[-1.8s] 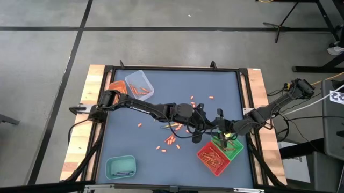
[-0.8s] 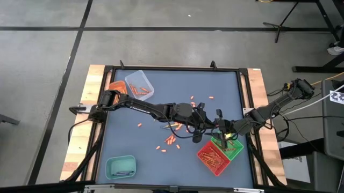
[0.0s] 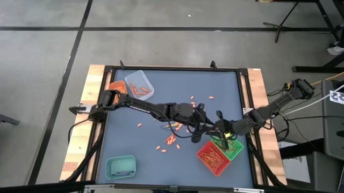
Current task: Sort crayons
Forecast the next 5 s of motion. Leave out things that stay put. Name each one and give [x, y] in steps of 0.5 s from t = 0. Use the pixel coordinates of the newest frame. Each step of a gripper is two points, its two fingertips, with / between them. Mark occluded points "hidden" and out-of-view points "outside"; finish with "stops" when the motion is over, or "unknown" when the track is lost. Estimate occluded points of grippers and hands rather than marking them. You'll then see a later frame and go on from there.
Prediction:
orange crayon: hidden [216, 136] [216, 145] [216, 152] [214, 153] [212, 155] stops
robot's left gripper: [215, 125]/[215, 129] [205, 130]/[204, 135] [190, 132]/[189, 136] [185, 130]/[184, 135] [172, 130]/[172, 135] [169, 134]/[170, 139] [170, 134]/[170, 138] [167, 135]/[168, 140] [166, 135]/[166, 139] [166, 137]/[166, 137] [167, 131]/[167, 131]
robot's right gripper: [205, 134]/[205, 132] [210, 141]/[210, 139] [213, 151]/[212, 150] [213, 158]/[213, 157] [213, 160]/[212, 155] [211, 157]/[210, 151] [208, 152]/[207, 147] stops

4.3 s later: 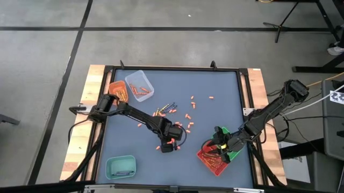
robot's left gripper: [166, 137]/[166, 138] [166, 135]/[166, 135] [167, 120]/[167, 120] [155, 95]/[155, 95] [144, 86]/[144, 86] [143, 85]/[144, 86] [144, 84]/[147, 88] [156, 92]/[157, 95] [163, 112]/[164, 115] [164, 125]/[164, 128] [163, 126]/[163, 129]

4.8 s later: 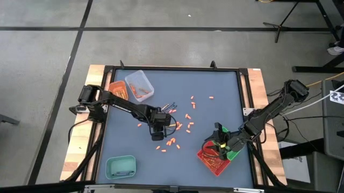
blue crayon: [168, 128] [167, 128] [166, 127] [164, 127] hidden hidden hidden hidden [124, 170] stops
robot's left gripper: [162, 125]/[163, 128] [162, 126]/[162, 129] [161, 129]/[161, 129] [160, 129]/[160, 129] [146, 141]/[146, 141] [124, 162]/[124, 162] [109, 170]/[109, 170] [108, 166]/[108, 167] [111, 161]/[113, 165] [124, 155]/[125, 158] [131, 149]/[133, 151]
robot's right gripper: [205, 147]/[205, 141] [205, 147]/[205, 141] [204, 144]/[204, 137] [196, 133]/[197, 127] [191, 123]/[192, 117] [182, 125]/[182, 119] [174, 124]/[175, 118] [167, 126]/[167, 120] [169, 125]/[169, 120] [171, 126]/[172, 120] [172, 128]/[172, 122]

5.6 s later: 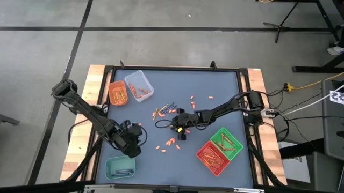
yellow crayon: hidden hidden [170, 124] hidden hidden hidden hidden hidden hidden [119, 91] hidden
robot's left gripper: [139, 139]/[140, 141] [144, 131]/[144, 133] [145, 127]/[146, 129] [145, 127]/[146, 130] [151, 128]/[151, 131] [151, 128]/[151, 130] [151, 128]/[151, 130] [151, 129]/[151, 129] [147, 123]/[147, 124] [135, 105]/[135, 106] [118, 97]/[119, 97]
robot's right gripper: [172, 128]/[172, 124] [173, 127]/[173, 126] [172, 127]/[172, 126] [166, 126]/[166, 125] [160, 126]/[160, 125] [156, 129]/[156, 128] [154, 128]/[154, 127] [154, 128]/[154, 127] [159, 129]/[159, 125] [166, 129]/[166, 124] [166, 129]/[166, 124]

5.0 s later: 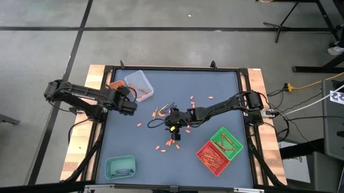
blue crayon: [171, 109] [171, 109] [171, 109] [171, 109] [171, 109] [171, 109] [171, 109] [171, 109] [171, 108] [165, 111] [159, 113]
robot's left gripper: [118, 97]/[119, 97] [112, 97]/[113, 97] [113, 95]/[117, 97] [123, 96]/[126, 98] [123, 96]/[127, 98] [123, 96]/[127, 98] [123, 96]/[127, 98] [127, 96]/[130, 98] [143, 99]/[145, 102] [152, 108]/[153, 113] [152, 116]/[152, 120]
robot's right gripper: [166, 129]/[166, 124] [166, 129]/[166, 124] [166, 129]/[166, 124] [167, 120]/[167, 115] [173, 108]/[174, 104] [176, 111]/[177, 107] [176, 110]/[176, 108] [175, 110]/[175, 109] [174, 109]/[174, 109] [169, 116]/[169, 116] [160, 121]/[160, 120]

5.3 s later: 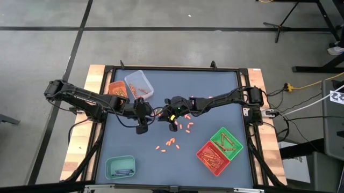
blue crayon: [156, 114] [156, 114] [156, 114] [155, 114] hidden hidden [121, 169] [123, 171] stops
robot's left gripper: [151, 116]/[152, 121] [152, 117]/[152, 120] [152, 118]/[152, 118] [152, 118]/[152, 118] [147, 130]/[147, 131] [126, 157]/[127, 157] [116, 164]/[117, 165] [123, 158]/[125, 161] [125, 157]/[127, 160] stops
robot's right gripper: [158, 120]/[158, 119] [158, 120]/[158, 119] [158, 119]/[158, 118] [159, 120]/[158, 117] [165, 120]/[165, 115] [167, 121]/[167, 116] [167, 112]/[168, 107] [171, 102]/[172, 98] [172, 105]/[172, 100] stops

